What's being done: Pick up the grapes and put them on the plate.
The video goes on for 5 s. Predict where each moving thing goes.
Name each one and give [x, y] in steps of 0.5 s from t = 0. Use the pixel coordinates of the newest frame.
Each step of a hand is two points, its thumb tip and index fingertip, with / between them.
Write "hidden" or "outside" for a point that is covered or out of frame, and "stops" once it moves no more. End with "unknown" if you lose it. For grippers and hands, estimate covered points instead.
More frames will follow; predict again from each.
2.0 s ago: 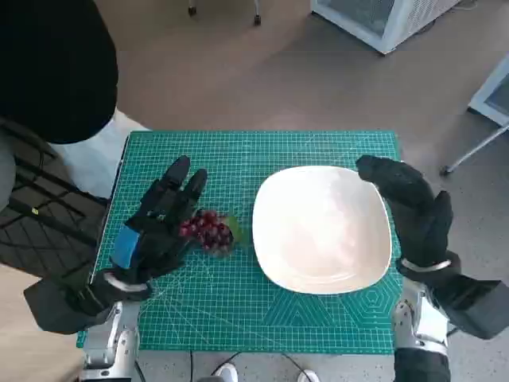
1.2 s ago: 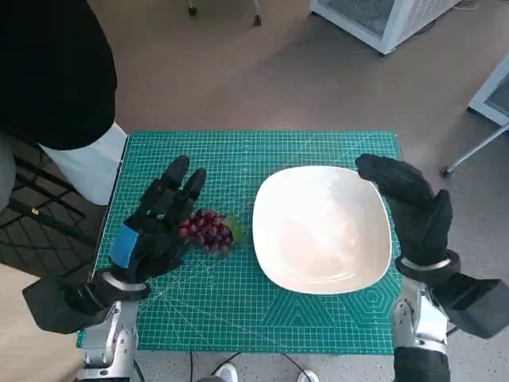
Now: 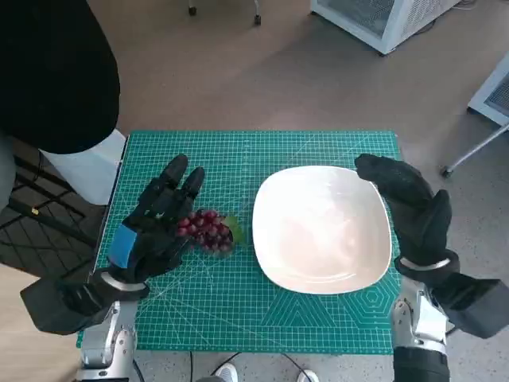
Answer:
left black-gloved robot hand: [188, 240]/[182, 157] [188, 240]/[182, 158] [192, 246]/[185, 163] [192, 250]/[188, 172] [191, 255]/[192, 181] [190, 259]/[196, 191] [196, 256]/[202, 192] [205, 250]/[209, 192] [212, 245]/[214, 190] [214, 243]/[217, 192] [214, 241]/[218, 193]

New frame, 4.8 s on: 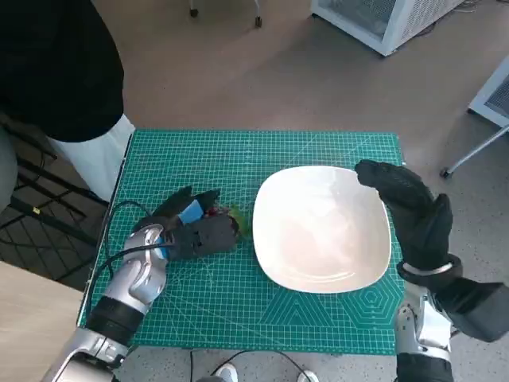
bunch of red grapes with green leaf: [206, 226] [206, 227] [206, 228] [204, 230] [202, 228] [198, 221] [198, 209] [216, 202] [274, 204] [313, 210] [321, 216]
left black-gloved robot hand: [215, 242]/[218, 193] [214, 240]/[217, 195] [213, 238]/[216, 197] [210, 238]/[217, 200] [207, 237]/[214, 199] [203, 231]/[211, 191] [203, 222]/[212, 179] [221, 217]/[233, 169] [276, 216]/[295, 169] [322, 218]/[342, 175] [332, 222]/[351, 180]
right black-gloved robot hand: [444, 196]/[358, 166] [444, 194]/[358, 166] [444, 193]/[358, 165] [444, 191]/[357, 163] [443, 189]/[357, 162] [441, 189]/[356, 162] [440, 189]/[355, 162] [440, 189]/[355, 162] [446, 189]/[360, 161] [460, 194]/[371, 162] [468, 200]/[379, 163]

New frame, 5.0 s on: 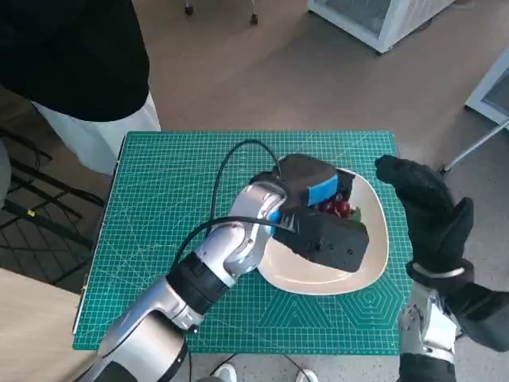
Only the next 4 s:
bunch of red grapes with green leaf: [321, 216] [324, 222] [324, 229] stops
left black-gloved robot hand: [332, 222]/[351, 180] [332, 219]/[351, 179] [336, 224]/[359, 176] [317, 219]/[345, 153] [269, 188]/[262, 111] [228, 188]/[207, 106] [212, 199]/[189, 117] [203, 210]/[179, 130] [199, 218]/[175, 135]
right black-gloved robot hand: [468, 200]/[379, 163] [466, 195]/[378, 161] [464, 193]/[376, 159] [462, 190]/[375, 157] [458, 188]/[371, 155] [455, 187]/[367, 155] [454, 188]/[365, 156] [455, 190]/[365, 156] [457, 193]/[367, 158]

